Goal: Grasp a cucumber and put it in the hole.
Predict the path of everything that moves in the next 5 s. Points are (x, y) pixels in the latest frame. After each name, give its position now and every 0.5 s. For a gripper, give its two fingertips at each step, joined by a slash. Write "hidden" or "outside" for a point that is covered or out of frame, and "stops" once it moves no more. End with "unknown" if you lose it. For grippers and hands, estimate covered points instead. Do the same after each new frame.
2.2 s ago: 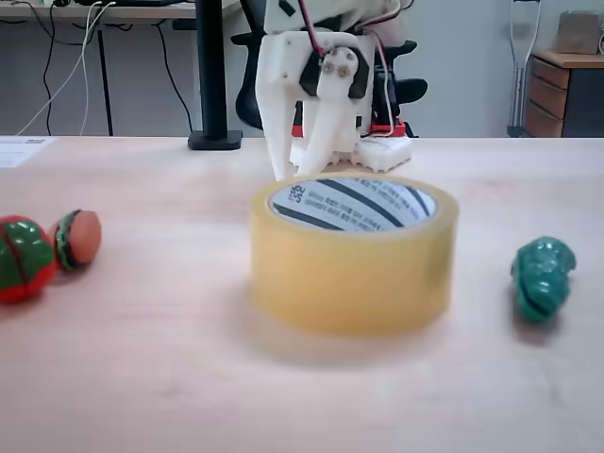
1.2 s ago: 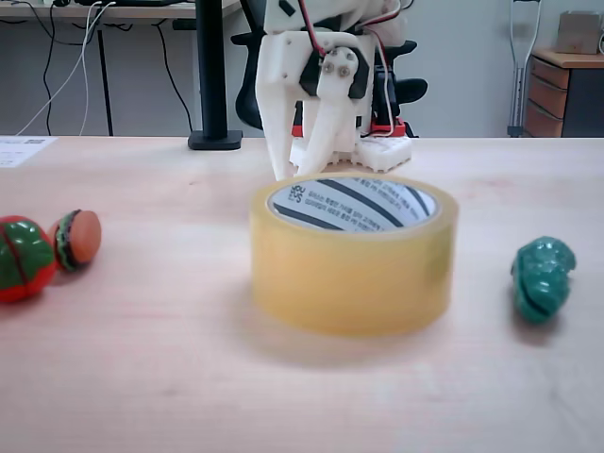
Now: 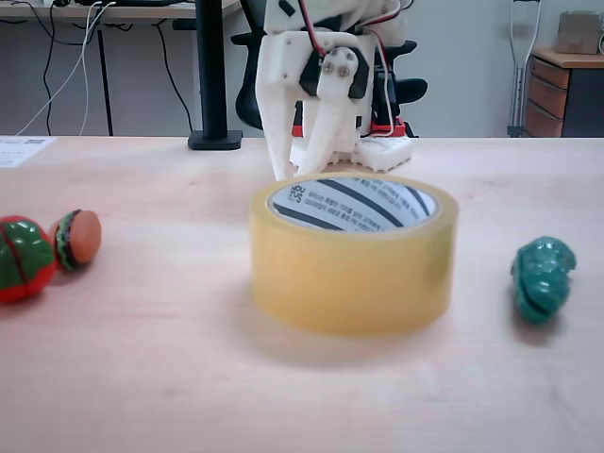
white robot gripper: (284, 182)/(301, 180) (284, 182)/(301, 180) (284, 182)/(301, 180) (284, 182)/(301, 180) (278, 168)/(293, 166) (248, 106)/(262, 103) (193, 37)/(214, 37) (251, 20)/(309, 14) (386, 23)/(497, 7) (475, 80)/(591, 50) (498, 173)/(602, 133)

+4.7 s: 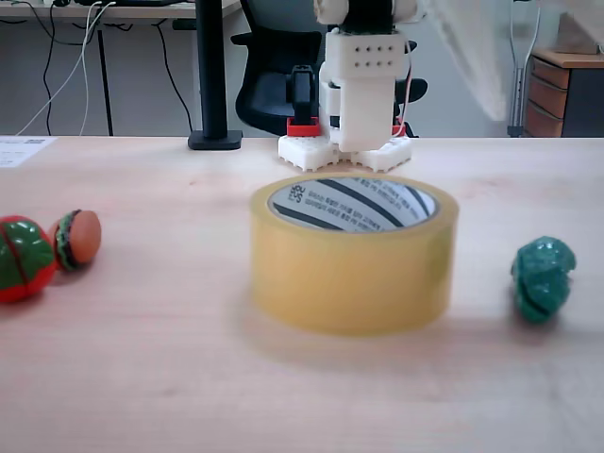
green toy cucumber: (543, 278) (543, 278) (543, 278) (545, 279) (546, 280) (551, 256) (540, 141) (376, 21) (327, 36) (296, 188) (164, 289)
white robot gripper: (499, 117)/(602, 80) (496, 210)/(602, 168) (495, 260)/(602, 224) (512, 298)/(602, 283) (516, 306)/(579, 302) (521, 283)/(580, 278) (507, 168)/(570, 162) (333, 40)/(397, 36) (286, 63)/(344, 59) (287, 62)/(429, 0) (289, 41)/(425, 0)

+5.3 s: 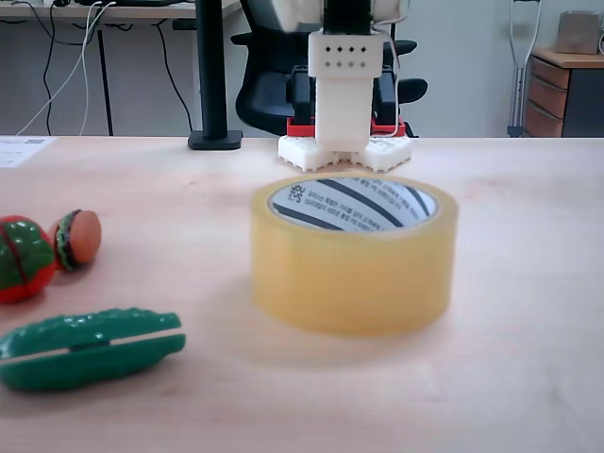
green toy cucumber: (85, 349) (85, 349) (85, 349) (85, 349) (85, 349) (83, 344) (79, 336) (78, 301) (77, 266) (66, 64) hidden
white robot gripper: (291, 28)/(423, 0) (204, 145)/(289, 117) (96, 259)/(137, 263) (74, 291)/(100, 314) (80, 323)/(107, 361) (78, 339)/(101, 378) (72, 340)/(89, 371) (72, 304)/(89, 333) (73, 268)/(90, 294) (62, 62)/(78, 85) outside

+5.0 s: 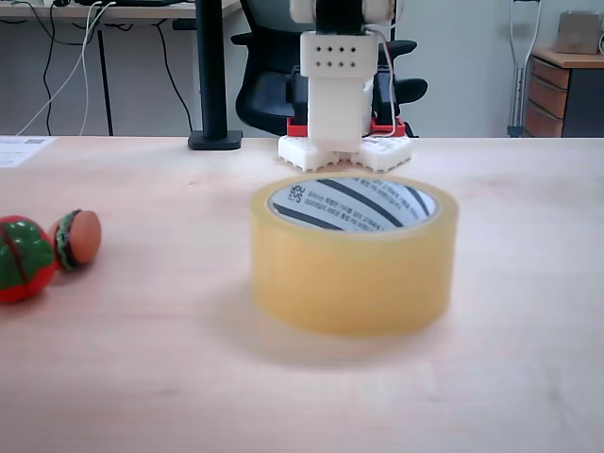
green toy cucumber: hidden (350, 1) (359, 88) (368, 174) (366, 236) (350, 255) stops
white robot gripper: outside outside outside outside (343, 53)/(452, 15) (342, 71)/(420, 56) (347, 109)/(372, 105) (344, 137)/(366, 135) (342, 166)/(360, 165) (341, 177)/(358, 177) (341, 177)/(358, 177)

